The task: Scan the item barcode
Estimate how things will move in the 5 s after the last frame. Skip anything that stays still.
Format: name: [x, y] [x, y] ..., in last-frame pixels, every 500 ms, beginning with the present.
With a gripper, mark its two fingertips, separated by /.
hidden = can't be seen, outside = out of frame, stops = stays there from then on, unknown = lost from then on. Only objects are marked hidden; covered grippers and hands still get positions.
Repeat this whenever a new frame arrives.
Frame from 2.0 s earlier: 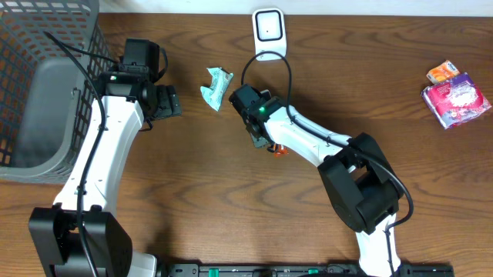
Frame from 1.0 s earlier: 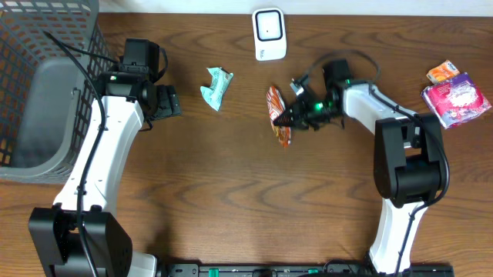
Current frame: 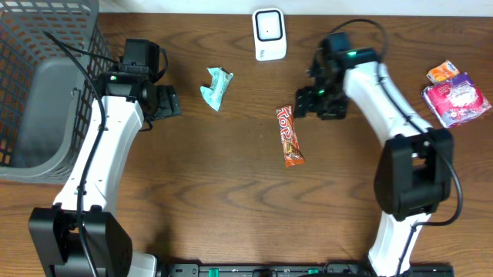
red-orange candy bar: [290, 136] [290, 136] [290, 136] [290, 135] [284, 114] [267, 62] [269, 31] [272, 26] [275, 28] [399, 66] [470, 107]
robot's right gripper: [295, 116]/[320, 117] [279, 117]/[304, 113] [278, 133]/[297, 129] [280, 133]/[292, 131] [281, 116]/[281, 116] [262, 52]/[262, 52] [277, 12]/[277, 12] [270, 28]/[270, 28] [281, 19]/[281, 19] [414, 55]/[414, 55] outside

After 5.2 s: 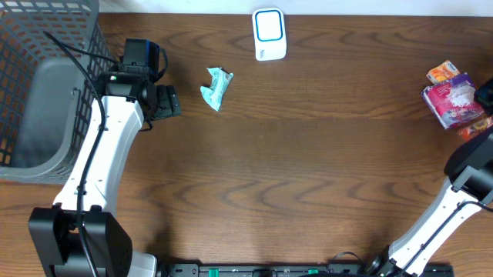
red-orange candy bar: [485, 124] [461, 128] [444, 116] [430, 101] stops
light teal packet: [216, 88] [216, 88] [216, 88] [216, 88] [216, 88] [216, 88] [216, 88] [216, 88] [216, 88] [220, 97] [234, 109]
pink and purple package: [456, 101] [453, 98] [444, 86] [432, 70] stops
small orange packet: [443, 73] [442, 71] [435, 59] [427, 44] stops
robot's right gripper: outside [466, 128]/[466, 128] [439, 98]/[439, 98] [435, 89]/[438, 101] [444, 67]/[449, 79] [325, 47]/[346, 65] [234, 60]/[268, 61] [196, 68]/[229, 68] [207, 88]/[226, 88] [221, 100]/[228, 100] [241, 113]/[244, 114]

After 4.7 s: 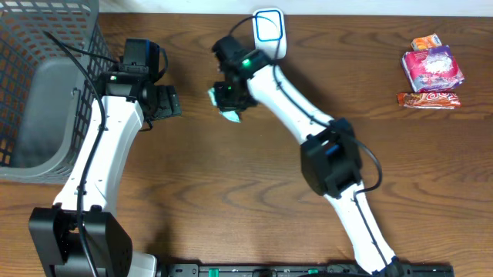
light teal packet: [224, 105] [241, 112] [265, 116] [271, 118] [272, 118] [272, 118] [273, 117] hidden hidden [294, 46] [371, 68]
robot's right gripper: [223, 108]/[228, 108] [240, 116]/[243, 117] [265, 120]/[278, 130] [294, 107]/[314, 112] [269, 110]/[289, 107] [257, 118]/[275, 111] [271, 122]/[277, 119] [266, 82]/[269, 81] [274, 23]/[277, 23] [275, 33]/[278, 33] [382, 59]/[385, 61]

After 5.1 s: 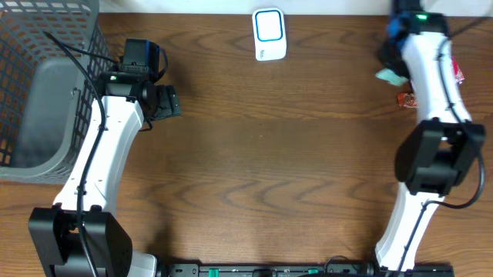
light teal packet: [396, 75] [431, 104] [433, 113] [433, 113] hidden hidden [433, 113] stops
robot's right gripper: [402, 69]/[405, 71] [433, 96]/[436, 101] [429, 88]/[450, 108] [414, 59]/[450, 88] [370, 96]/[416, 114] [370, 141]/[415, 159] [374, 157]/[418, 175] stops

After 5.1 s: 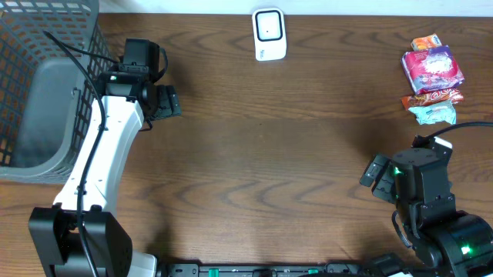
robot's right gripper: [374, 156]/[418, 175] [377, 161]/[421, 180] [363, 148]/[406, 157] [351, 162]/[391, 163] [347, 163]/[385, 163] [355, 154]/[395, 154] [363, 150]/[403, 150] [362, 155]/[402, 158] [365, 155]/[406, 158] [361, 156]/[403, 157] [361, 157]/[403, 157]

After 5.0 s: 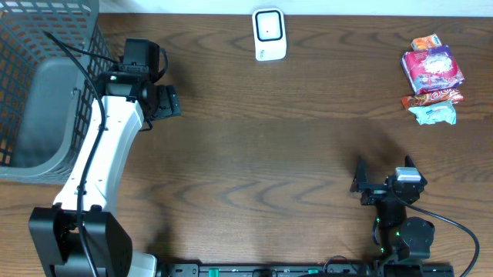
robot's left gripper: [127, 112]/[167, 105] [127, 112]/[167, 105] [127, 112]/[167, 105] [127, 112]/[167, 105] [127, 112]/[167, 105] [127, 112]/[167, 105] [127, 112]/[167, 105] [127, 112]/[167, 105] [127, 112]/[167, 105] [127, 112]/[167, 105] [130, 95]/[171, 87]

